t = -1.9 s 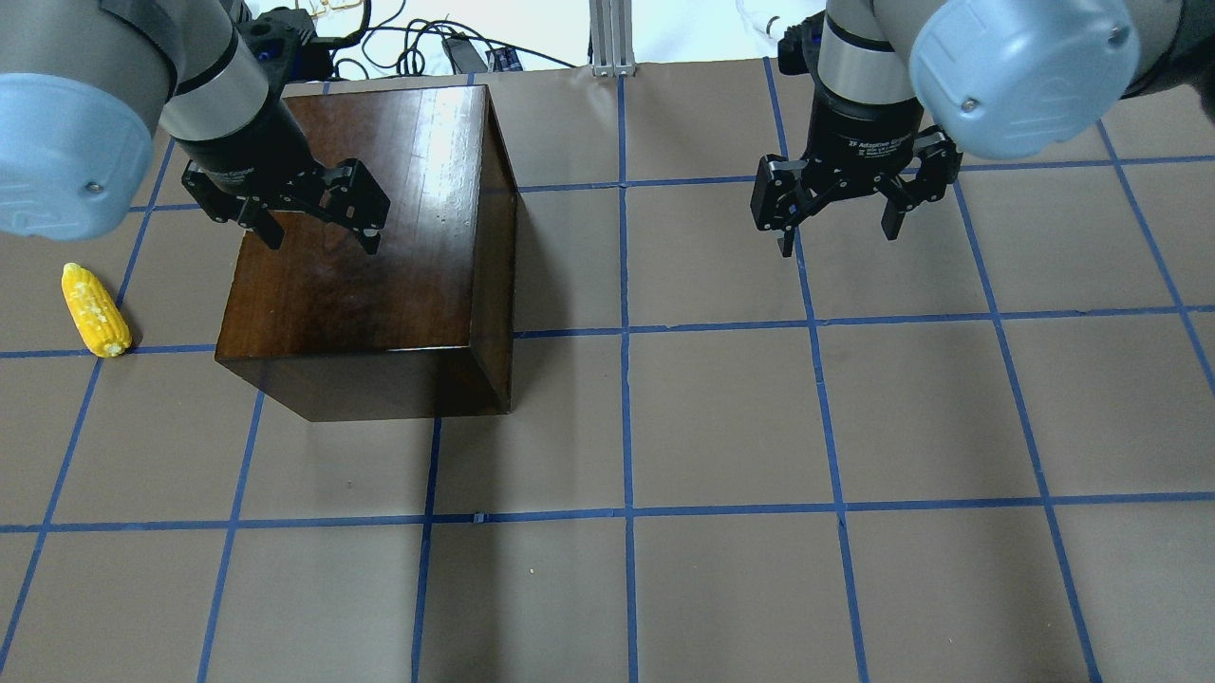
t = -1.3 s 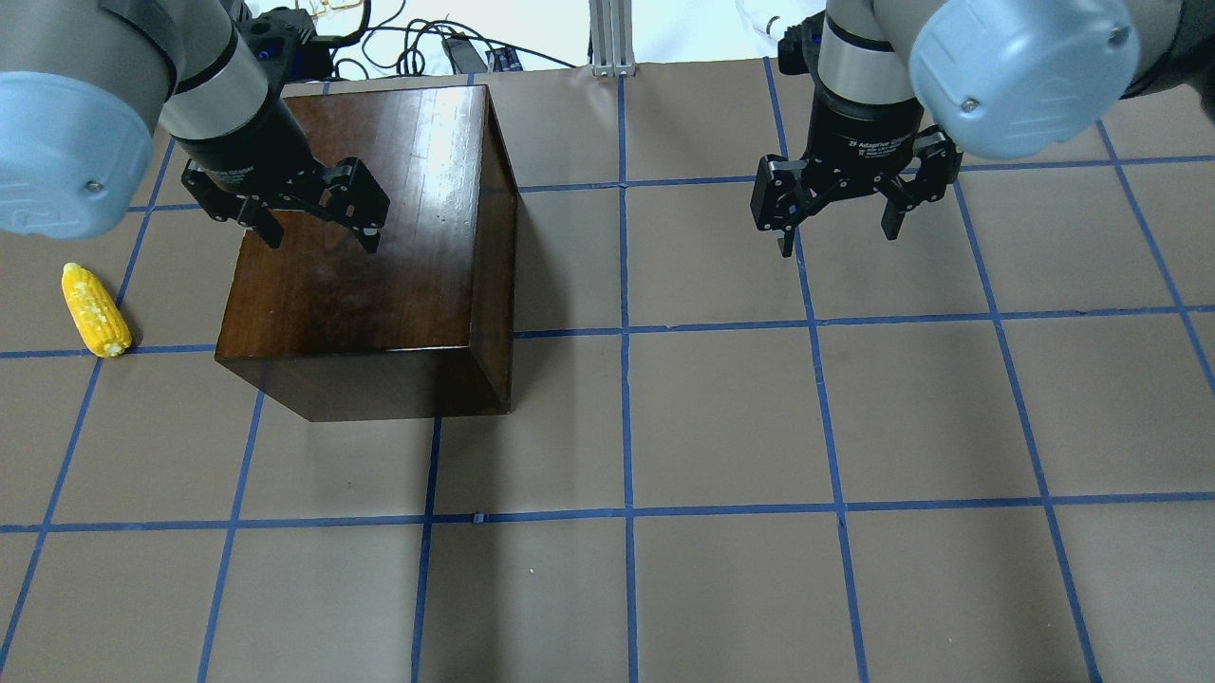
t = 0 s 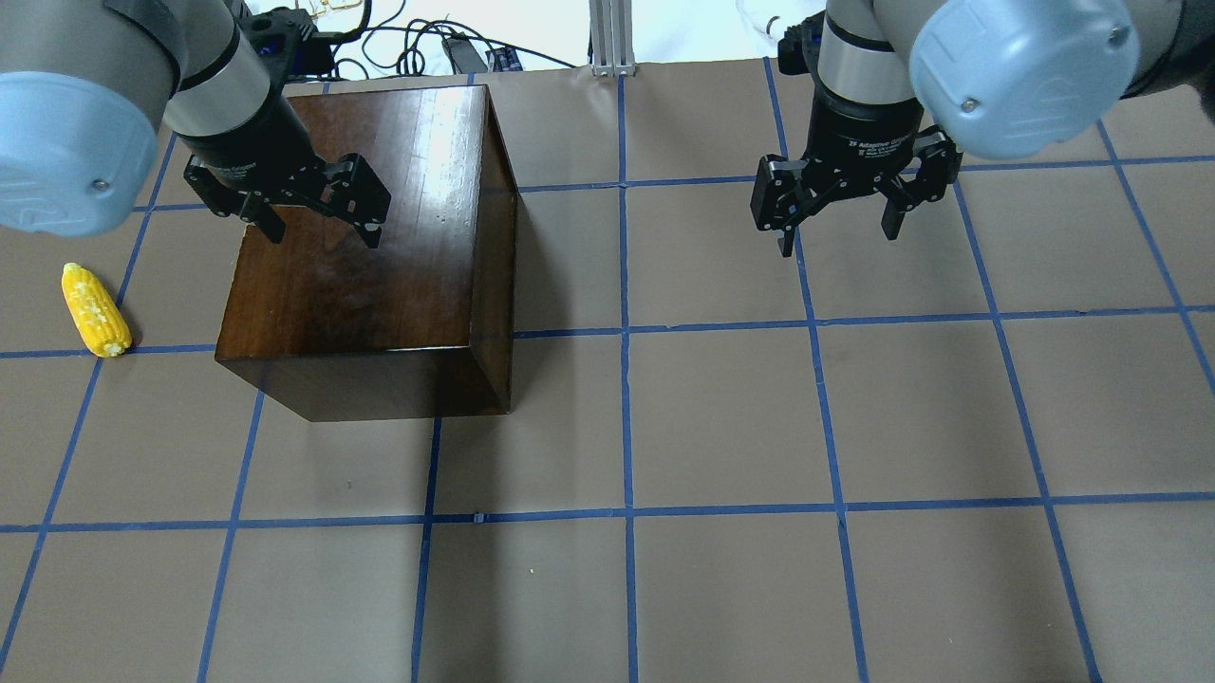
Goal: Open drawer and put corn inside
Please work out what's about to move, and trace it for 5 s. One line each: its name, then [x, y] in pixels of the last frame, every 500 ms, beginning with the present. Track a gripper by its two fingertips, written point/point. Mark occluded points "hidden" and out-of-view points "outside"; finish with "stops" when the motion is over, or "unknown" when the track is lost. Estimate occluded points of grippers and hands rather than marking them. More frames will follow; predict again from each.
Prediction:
robot's left gripper: [286, 236]/[374, 239] [281, 233]/[369, 236] [228, 220]/[316, 216] [126, 192]/[210, 185] [74, 200]/[148, 196] [109, 220]/[168, 209] [166, 231]/[217, 216] [202, 235]/[251, 224] [220, 245]/[266, 232] [230, 258]/[276, 244] [227, 258]/[273, 245]

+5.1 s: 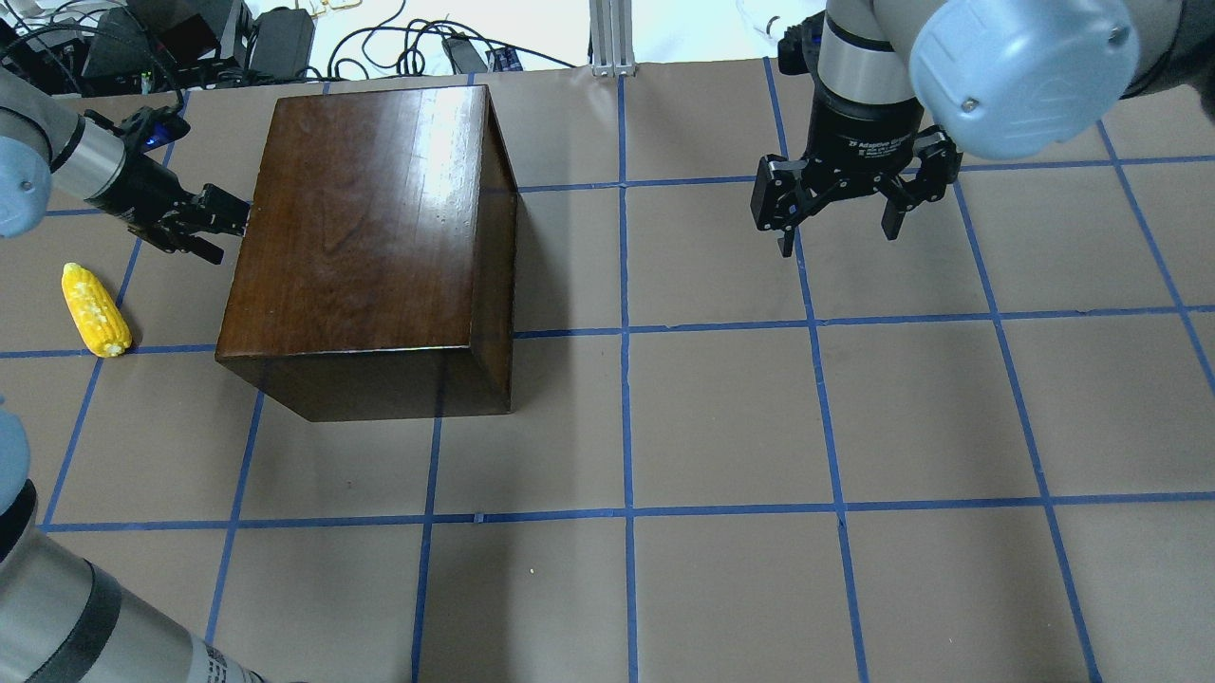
wooden drawer: [344, 252] [339, 252] [333, 252] [312, 254] [301, 254] [292, 254] [282, 254] [270, 256] [262, 255] [252, 253] [249, 252]
robot's left gripper: [225, 258]/[271, 245] [219, 257]/[266, 244] [214, 254]/[260, 242] [191, 257]/[238, 246] [176, 253]/[224, 243] [163, 254]/[211, 244] [154, 249]/[203, 240] [143, 252]/[193, 244] [132, 248]/[182, 241] [121, 243]/[171, 236] [109, 240]/[160, 233]

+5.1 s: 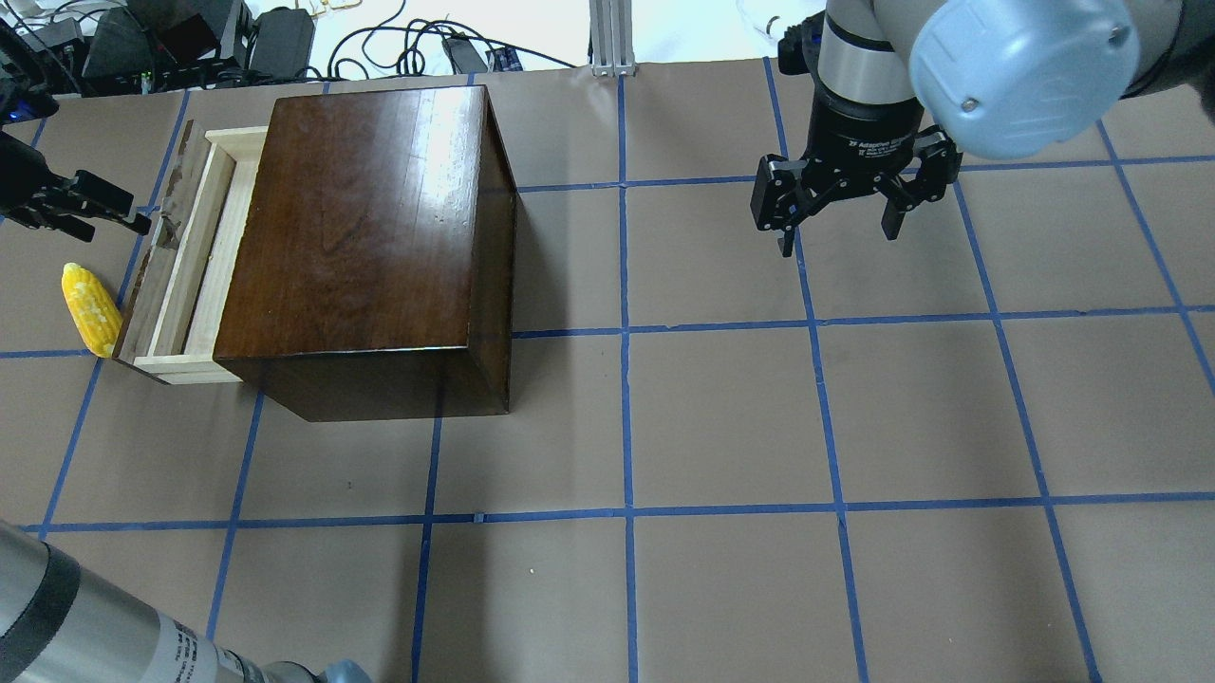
yellow corn cob: [95, 311] [95, 311] [95, 311] [95, 311] [95, 311] [95, 311] [96, 308] [63, 267] [57, 223] [109, 186] [161, 151]
robot's left gripper: [96, 236]/[148, 229] [34, 230]/[95, 215] [15, 255]/[82, 233] [38, 291]/[103, 262] [59, 314]/[121, 284] [75, 328]/[129, 302] [91, 322]/[118, 308] [58, 287]/[87, 275] [24, 218]/[47, 211] [53, 167]/[74, 163] [152, 166]/[173, 165]

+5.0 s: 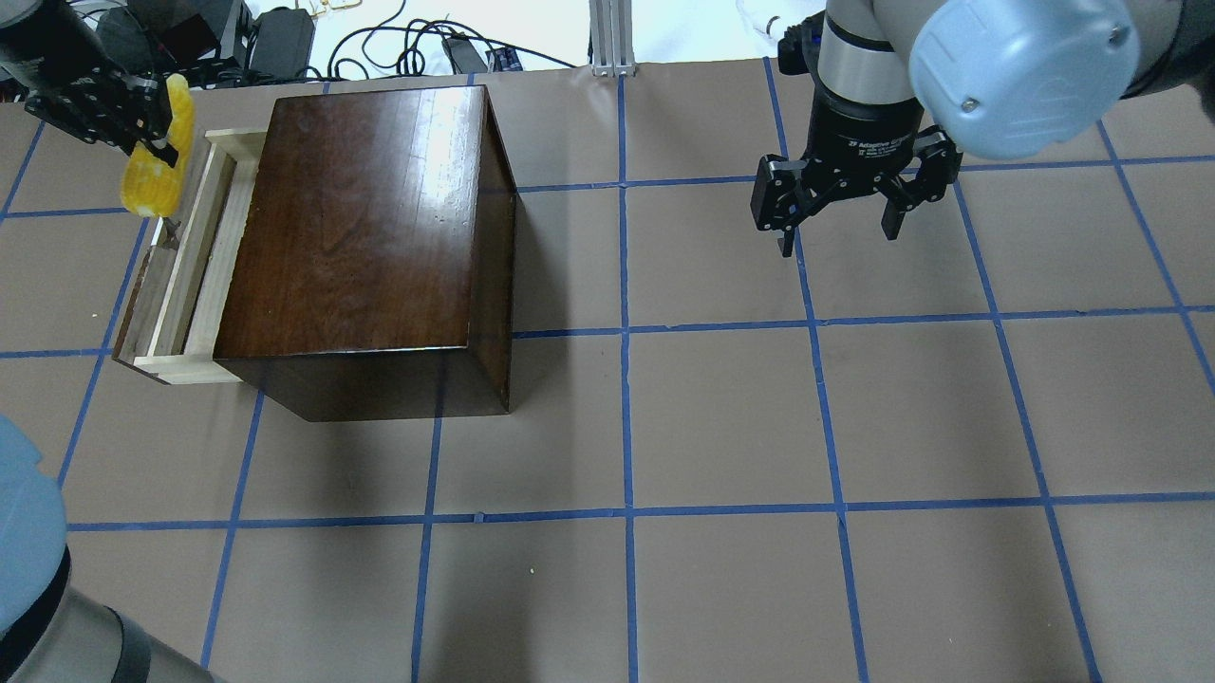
yellow corn cob: [160, 150] [190, 185] [206, 210] [214, 221] [218, 229] [216, 234] stops
robot's left gripper: [150, 165]/[171, 164] [188, 202]/[206, 202] [202, 223]/[219, 223] [214, 237]/[229, 237] [203, 239]/[241, 238] [169, 217]/[234, 217] [148, 174]/[220, 175] [184, 153]/[267, 147] [231, 173]/[319, 167] [280, 220]/[370, 215] [306, 243]/[396, 242]

